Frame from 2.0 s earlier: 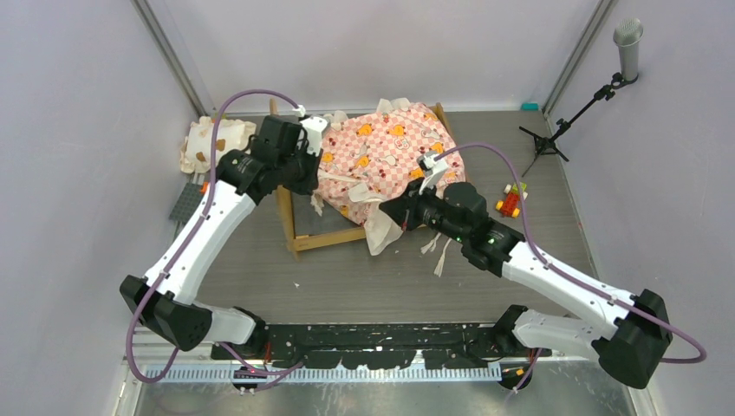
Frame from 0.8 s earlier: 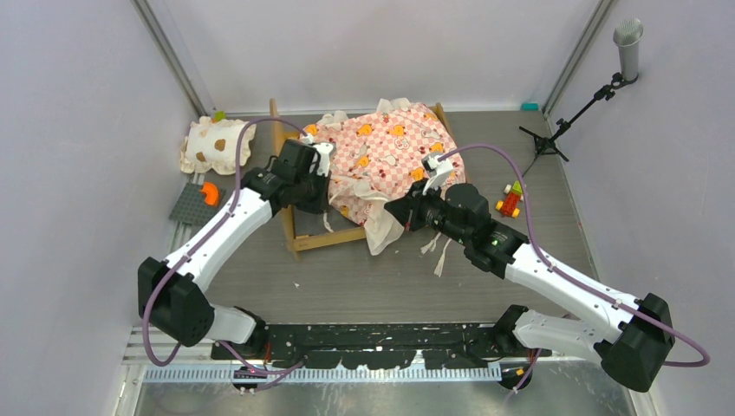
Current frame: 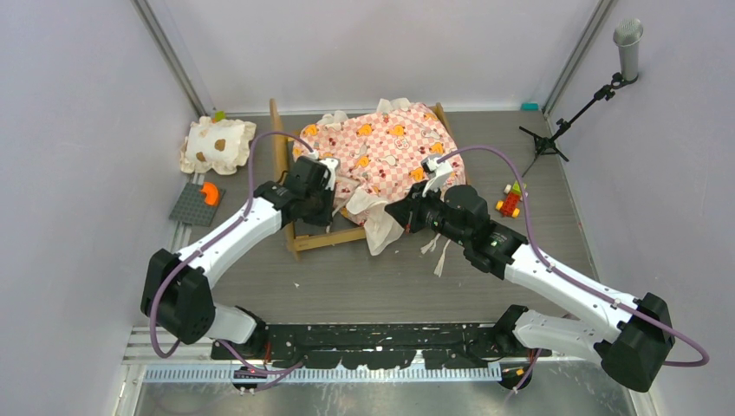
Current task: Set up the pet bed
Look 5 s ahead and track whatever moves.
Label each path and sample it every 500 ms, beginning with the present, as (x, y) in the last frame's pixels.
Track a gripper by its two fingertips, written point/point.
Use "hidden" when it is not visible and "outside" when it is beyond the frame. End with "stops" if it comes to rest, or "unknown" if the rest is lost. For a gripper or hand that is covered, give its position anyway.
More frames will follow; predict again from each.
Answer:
robot's left gripper: (331, 221)/(332, 221) (332, 225)/(337, 226) (325, 219)/(343, 223) (327, 260)/(353, 268) (326, 260)/(351, 261) (327, 256)/(348, 252) (329, 248)/(348, 243) (333, 243)/(342, 241) (333, 244)/(334, 244) (336, 255)/(337, 255) (318, 252)/(319, 252)
robot's right gripper: (387, 207)/(387, 207) (387, 207)/(387, 207) (385, 210)/(385, 210) (382, 214)/(382, 214) (381, 216)/(381, 216) (380, 218)/(380, 218) (378, 221)/(378, 221) (378, 222)/(378, 222) (377, 223)/(377, 223) (360, 235)/(360, 235) (333, 253)/(333, 253)

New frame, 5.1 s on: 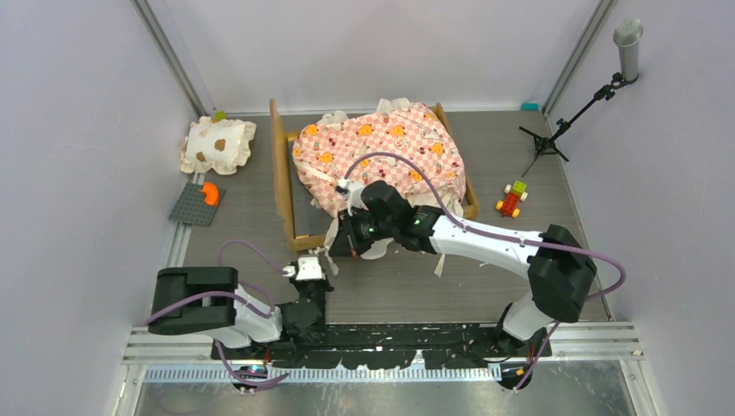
robot's left gripper: (317, 251)/(318, 251) (311, 250)/(312, 250) (304, 246)/(305, 246) (309, 247)/(310, 248) (329, 247)/(330, 248) (325, 238)/(327, 238) (319, 262)/(321, 263) (295, 289)/(296, 288) (278, 288)/(279, 287) stops
robot's right gripper: (331, 254)/(331, 254) (332, 254)/(332, 254) (333, 253)/(335, 252) (336, 253)/(345, 248) (343, 245)/(361, 237) (354, 236)/(374, 228) (353, 239)/(373, 230) (349, 244)/(369, 237) (317, 217)/(341, 210) (331, 223)/(336, 222) (302, 232)/(308, 230)

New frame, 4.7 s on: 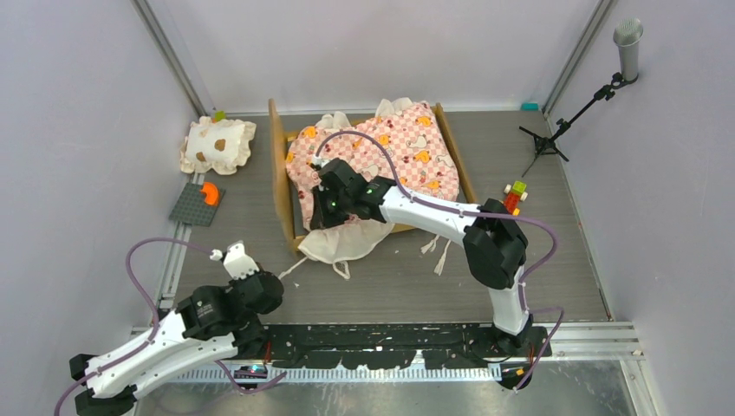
robot's left gripper: (277, 286)/(278, 285) (277, 284)/(278, 284) (284, 289)/(285, 289) (300, 303)/(301, 303) (304, 317)/(305, 317) (310, 322)/(311, 322) stops
robot's right gripper: (313, 228)/(313, 228) (306, 230)/(322, 225) (335, 257)/(348, 247) (337, 265)/(348, 258) (329, 275)/(338, 269) (326, 283)/(337, 268) (326, 287)/(334, 270) (332, 282)/(334, 278) (335, 299)/(335, 299) (333, 303)/(333, 303) (342, 306)/(356, 303)

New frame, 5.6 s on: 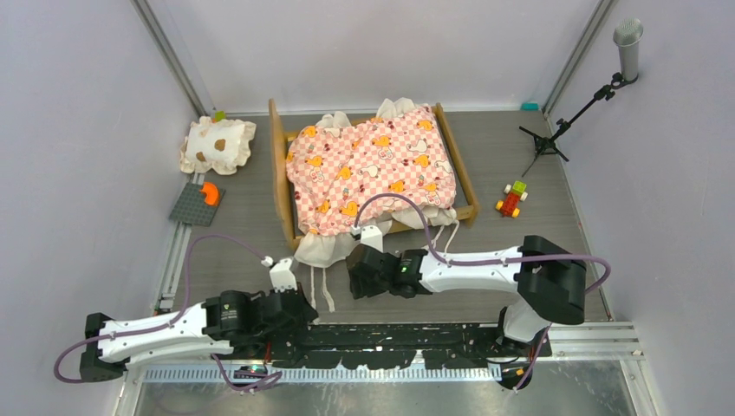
robot's left gripper: (315, 313)/(316, 313) (324, 295)/(325, 295) (331, 287)/(334, 285) (334, 284)/(347, 277) (334, 279)/(359, 267) (337, 272)/(361, 266) (308, 269)/(329, 263) (300, 270)/(315, 265) (307, 263)/(320, 259) (307, 267)/(315, 263) (310, 262)/(319, 258)
robot's right gripper: (353, 289)/(367, 284) (360, 289)/(374, 286) (365, 289)/(379, 286) (367, 287)/(381, 285) (371, 284)/(385, 282) (374, 285)/(388, 283) (352, 289)/(357, 288) (351, 290)/(354, 289) (353, 291)/(355, 290) (355, 291)/(358, 291) (358, 293)/(361, 292)

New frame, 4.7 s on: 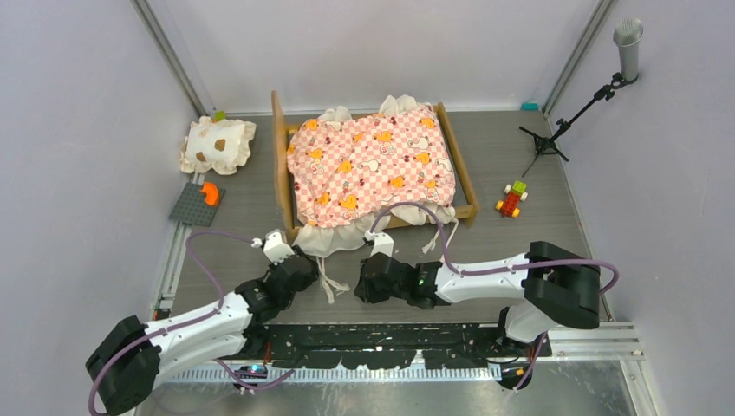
robot's left gripper: (306, 266)/(315, 262) (312, 261)/(320, 257) (317, 256)/(321, 254) (315, 260)/(316, 260) (309, 264)/(309, 264) (307, 266)/(307, 266) (307, 266)/(308, 265) (306, 267)/(307, 266) (308, 266)/(308, 265) (303, 267)/(303, 267) (298, 271)/(306, 266)
robot's right gripper: (356, 292)/(359, 291) (359, 292)/(362, 292) (362, 294)/(365, 293) (363, 291)/(365, 291) (342, 295)/(347, 293) (333, 287)/(345, 280) (345, 296)/(348, 276) (337, 295)/(336, 277) (336, 290)/(335, 284) (335, 281)/(335, 281) (333, 276)/(333, 276)

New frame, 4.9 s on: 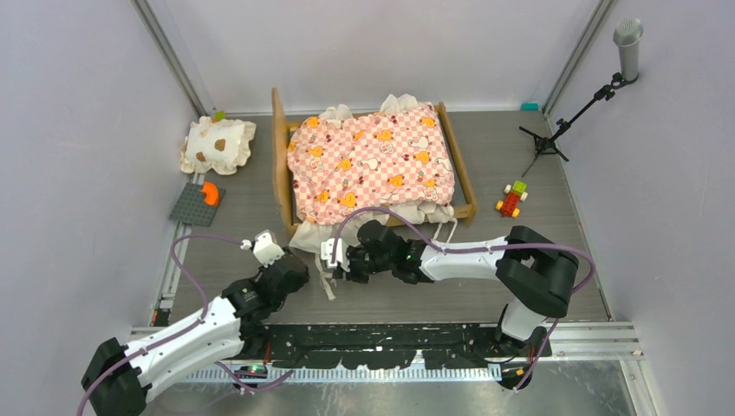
robot's left gripper: (298, 271)/(305, 267) (296, 274)/(312, 262) (299, 275)/(313, 261) (306, 275)/(319, 261) (315, 270)/(317, 267) (312, 267)/(313, 266) (307, 265)/(308, 265) stops
robot's right gripper: (333, 276)/(333, 276) (323, 286)/(323, 286) (324, 294)/(324, 294) (324, 296)/(324, 296) (324, 295)/(324, 295) (331, 282)/(331, 282) (337, 263)/(337, 263) (334, 263)/(335, 257) (345, 278)/(345, 267) (350, 292)/(344, 283) (336, 292)/(328, 287)

